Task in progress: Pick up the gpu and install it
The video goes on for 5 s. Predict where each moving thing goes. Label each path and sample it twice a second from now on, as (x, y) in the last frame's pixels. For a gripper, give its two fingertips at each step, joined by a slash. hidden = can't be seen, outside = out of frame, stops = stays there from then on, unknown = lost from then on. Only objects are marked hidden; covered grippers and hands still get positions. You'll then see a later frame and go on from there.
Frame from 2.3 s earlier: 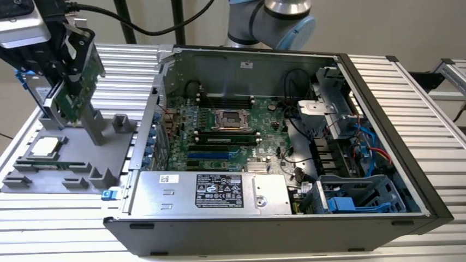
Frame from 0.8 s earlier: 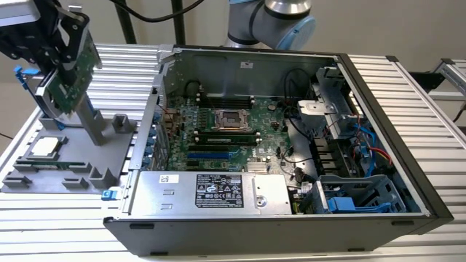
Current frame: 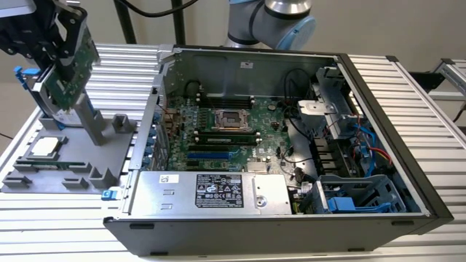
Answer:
green graphics card: (66, 74) (67, 74) (68, 74) (71, 75) (75, 75) (80, 75) (85, 75) (89, 75) (93, 76) (98, 76) (104, 76)
gripper: (66, 78)/(66, 78) (66, 77)/(66, 77) (67, 77)/(67, 77) (70, 77)/(70, 77) (75, 78)/(75, 78) (80, 78)/(80, 78) (84, 78)/(84, 78) (88, 78)/(88, 78) (93, 78)/(93, 78) (98, 78)/(98, 78) (104, 78)/(104, 78)

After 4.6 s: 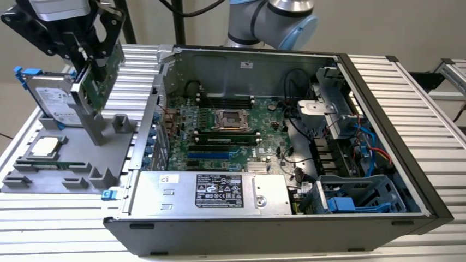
green graphics card: (99, 76) (105, 76) (111, 76) (117, 76) (123, 76) (129, 76) (135, 76) (141, 76) (148, 77) (154, 77) (161, 77)
gripper: (99, 78)/(99, 78) (105, 78)/(105, 78) (111, 79)/(111, 79) (118, 79)/(118, 79) (125, 79)/(125, 79) (132, 79)/(132, 79) (138, 79)/(138, 79) (144, 79)/(144, 79) (150, 79)/(150, 79) (157, 80)/(157, 80) (164, 80)/(164, 80)

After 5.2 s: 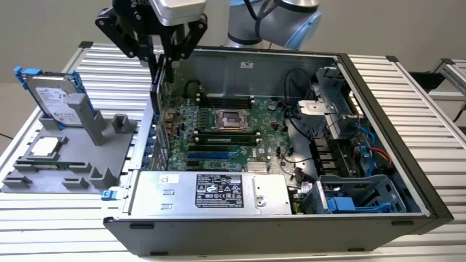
green graphics card: (163, 77) (169, 77) (176, 77) (182, 77) (189, 77) (195, 78) (201, 78) (207, 78) (213, 78) (219, 78) (225, 78)
gripper: (167, 80)/(167, 80) (174, 80)/(174, 80) (181, 80)/(181, 80) (188, 80)/(188, 80) (194, 80)/(194, 80) (200, 80)/(200, 80) (206, 80)/(206, 80) (211, 81)/(211, 81) (216, 81)/(216, 81) (221, 81)/(221, 81) (227, 81)/(227, 81)

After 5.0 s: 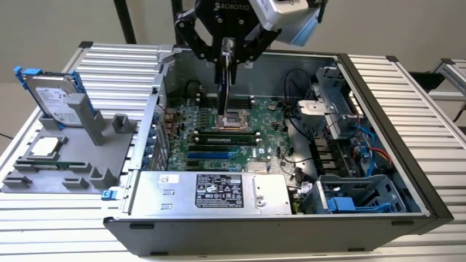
green graphics card: (225, 78) (231, 78) (234, 79) stops

